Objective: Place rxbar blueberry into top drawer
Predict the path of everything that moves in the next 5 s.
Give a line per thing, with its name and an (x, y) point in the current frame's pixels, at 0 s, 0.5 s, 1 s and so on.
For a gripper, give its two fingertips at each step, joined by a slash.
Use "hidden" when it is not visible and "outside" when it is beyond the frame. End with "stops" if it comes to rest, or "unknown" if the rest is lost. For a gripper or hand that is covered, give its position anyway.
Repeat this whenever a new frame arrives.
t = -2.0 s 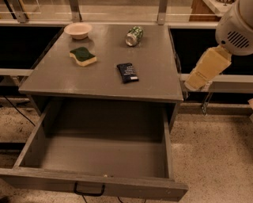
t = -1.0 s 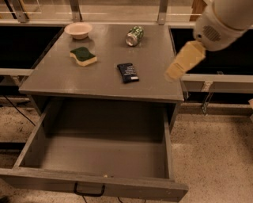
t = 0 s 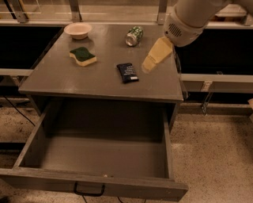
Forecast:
robot gripper: (145, 71)/(188, 40) (139, 68)/(181, 40) (135, 67)/(176, 41) (130, 67)/(170, 43) (123, 70)/(159, 48) (118, 72)/(151, 52) (117, 75)/(149, 55) (123, 74)/(141, 63) (120, 74)/(143, 60) (114, 76)/(147, 55) (114, 80)/(146, 59)

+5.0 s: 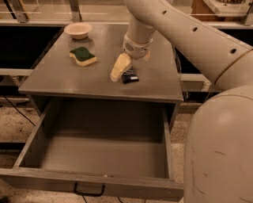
dark blue rxbar blueberry: (128, 73) (128, 73) (128, 73) (128, 73) (128, 73) (128, 73) (129, 71) (129, 71) (130, 72) (135, 61) (141, 50)
robot gripper: (114, 80)/(146, 59) (113, 82)/(144, 61) (111, 84)/(142, 63) (111, 86)/(140, 67) (113, 86)/(140, 67) (117, 84)/(138, 68) (126, 78)/(133, 71) (126, 78)/(133, 71) (126, 78)/(133, 71) (132, 68)/(138, 61) (138, 61)/(145, 52)

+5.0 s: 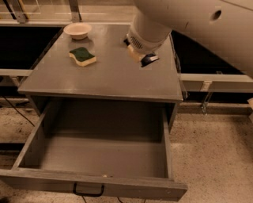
dark blue rxbar blueberry: (141, 50) (141, 66) (141, 70) (142, 79) (143, 88) (143, 93) (142, 98) (140, 106) (137, 117) (135, 124) (130, 132)
robot gripper: (138, 61)/(145, 52) (138, 77)/(145, 67) (138, 80)/(145, 71) (139, 90)/(146, 79) (140, 99)/(148, 88) (140, 104)/(147, 93) (140, 109)/(147, 98) (138, 117)/(145, 106) (135, 128)/(142, 117) (132, 136)/(140, 125) (128, 144)/(135, 133)

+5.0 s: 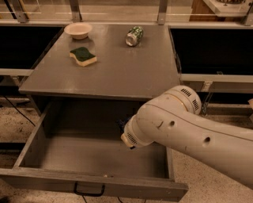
dark blue rxbar blueberry: (130, 132) (122, 142) (121, 143) (119, 144) (116, 146) (114, 151) (114, 154) (111, 159) (111, 159) (109, 167) (106, 175)
gray drawer with black handle: (98, 147) (98, 147) (98, 147) (98, 147) (98, 147) (98, 147) (98, 147) (98, 147) (98, 147) (97, 153) (96, 158)
robot gripper: (128, 144)/(135, 133) (119, 151)/(126, 141) (118, 152)/(125, 142) (116, 153)/(123, 143) (113, 155)/(120, 146) (111, 160)/(118, 150) (111, 163)/(119, 153) (109, 168)/(116, 158) (109, 168)/(116, 158) (101, 175)/(123, 156) (94, 182)/(129, 153)

